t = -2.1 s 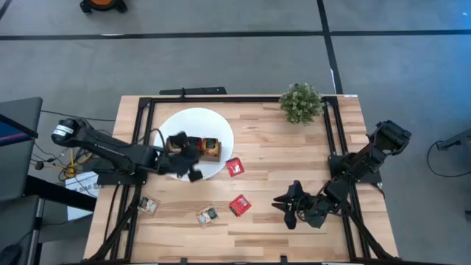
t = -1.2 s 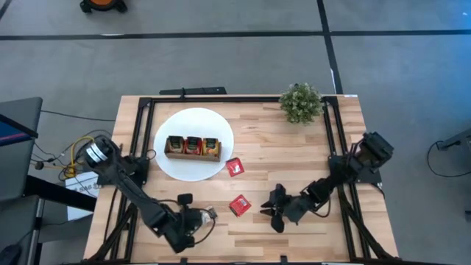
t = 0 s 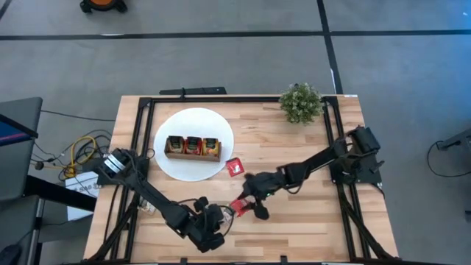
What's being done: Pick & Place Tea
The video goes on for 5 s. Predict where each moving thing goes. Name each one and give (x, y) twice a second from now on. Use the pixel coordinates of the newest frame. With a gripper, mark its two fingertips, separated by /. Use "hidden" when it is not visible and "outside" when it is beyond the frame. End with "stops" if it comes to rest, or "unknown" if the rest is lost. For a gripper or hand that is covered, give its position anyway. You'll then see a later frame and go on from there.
beige tea packet: (224, 214) (229, 211) (230, 210) (232, 205) (233, 202) (232, 203) (234, 202) (236, 202) (239, 201) (245, 213) (249, 220)
robot's left gripper: (223, 219)/(224, 221) (227, 212)/(227, 214) (229, 208)/(229, 210) (232, 205)/(232, 207) (224, 199)/(225, 201) (224, 201)/(225, 202) (226, 202)/(226, 204) (228, 206)/(229, 208) (225, 192)/(229, 199) (243, 206)/(242, 216) (250, 208)/(247, 219)
robot's right gripper: (241, 210)/(238, 200) (243, 222)/(242, 213) (242, 217)/(242, 210) (240, 210)/(240, 210) (242, 205)/(242, 205) (243, 207)/(241, 201) (244, 206)/(238, 200) (241, 200)/(241, 200) (243, 197)/(243, 197) (251, 209)/(251, 209) (254, 215)/(254, 215)

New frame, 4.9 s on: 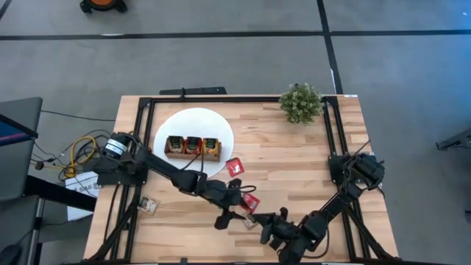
beige tea packet: (249, 220) (249, 219) (249, 219) hidden hidden hidden hidden hidden hidden (175, 144) (175, 144)
robot's left gripper: (249, 209)/(246, 219) (252, 209)/(249, 220) (252, 212)/(252, 212) (217, 183)/(217, 183) (178, 145)/(178, 145) (180, 141)/(180, 141) (180, 143)/(180, 143) (178, 139)/(179, 140) (178, 134)/(182, 140) (205, 156)/(206, 159) (228, 188)/(228, 190)
robot's right gripper: (254, 215)/(254, 215) (254, 213)/(254, 213) (254, 213)/(254, 213) (259, 211)/(259, 208) (259, 211)/(259, 207) (258, 210)/(259, 207) (259, 211)/(259, 208) (259, 211)/(259, 208) (259, 211)/(259, 208) (256, 210)/(255, 206) (265, 201)/(264, 196)

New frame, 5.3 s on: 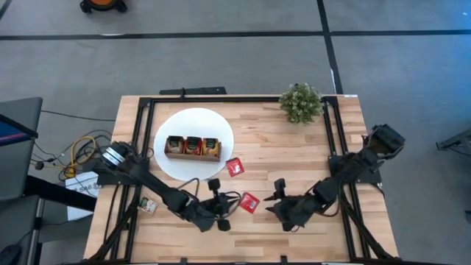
red tea packet: (249, 202) (249, 202) (249, 202) (247, 202) (246, 199) (246, 199) (245, 199) (247, 203) (252, 211) (258, 213) (260, 215)
robot's left gripper: (238, 197)/(238, 198) (250, 206)/(250, 206) (248, 200)/(248, 200) (243, 193)/(243, 193) (243, 194)/(243, 194) (243, 194)/(243, 194) (243, 194)/(243, 194) (233, 188)/(234, 191) (234, 200)/(234, 206) (248, 206)/(250, 214) (258, 209)/(258, 215)
robot's right gripper: (265, 207)/(264, 200) (260, 215)/(256, 207) (256, 208)/(252, 203) (257, 206)/(252, 203) (253, 202)/(250, 199) (253, 205)/(251, 202) (251, 202)/(250, 201) (254, 201)/(254, 201) (258, 209)/(258, 209) (266, 214)/(266, 214) (266, 215)/(266, 215)

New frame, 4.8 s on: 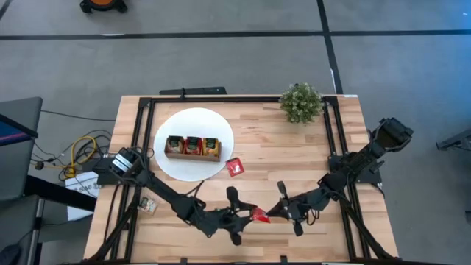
red tea packet: (260, 215) (260, 215) (255, 205) (254, 203) (247, 199) hidden hidden hidden hidden hidden hidden
robot's left gripper: (257, 208)/(258, 217) (257, 212)/(257, 213) (249, 203)/(249, 203) (249, 200)/(249, 200) (245, 202)/(245, 202) (221, 171)/(221, 171) (190, 147)/(190, 147) (186, 149)/(186, 149) (187, 152)/(187, 152) stops
robot's right gripper: (266, 215)/(266, 215) (266, 215)/(266, 215) (264, 202)/(264, 191) (253, 205)/(254, 200) (261, 200)/(261, 195) (261, 195)/(264, 182) (260, 198)/(262, 185) stops

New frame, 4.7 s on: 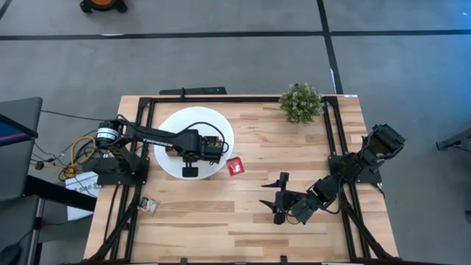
red tea packet: (235, 166) (235, 166) (235, 166) (235, 166) (235, 166) (235, 166) (235, 166) (235, 166) (234, 167) (235, 173) (246, 196)
robot's left gripper: (189, 153)/(189, 153) (190, 151)/(190, 151) (189, 145)/(189, 150) (192, 134)/(193, 142) (204, 134)/(205, 140) (239, 163)/(240, 167) (246, 178)/(248, 184) (238, 167)/(240, 174) (236, 171)/(236, 171) (237, 179)/(237, 179) (246, 200)/(246, 200)
robot's right gripper: (260, 200)/(261, 187) (260, 200)/(261, 187) (259, 200)/(261, 187) (259, 200)/(261, 187) (259, 200)/(261, 187) (262, 199)/(263, 186) (274, 197)/(274, 186) (273, 195)/(274, 187) (273, 196)/(273, 188) (274, 200)/(274, 192) (271, 204)/(270, 195)

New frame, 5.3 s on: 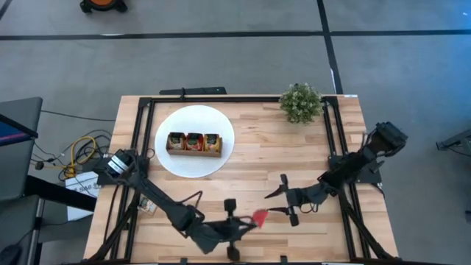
red tea packet: (259, 218) (260, 210) (261, 203) (261, 197) (261, 200) (261, 201) (255, 202) (247, 203) (245, 206) stops
robot's left gripper: (256, 225)/(256, 225) (258, 234)/(258, 234) (253, 222)/(253, 222) (248, 192)/(253, 202) (256, 194)/(259, 203) (258, 201)/(258, 202) (251, 206)/(251, 206) (245, 202)/(245, 202) (247, 207)/(247, 207) stops
robot's right gripper: (267, 209)/(265, 199) (260, 220)/(257, 211) (261, 218)/(261, 217) (266, 197)/(266, 197) (262, 200)/(262, 200) (262, 202)/(262, 202) (267, 199)/(268, 192) (267, 203)/(266, 192) (253, 204)/(253, 196) (253, 211)/(252, 205) (252, 211)/(251, 206)

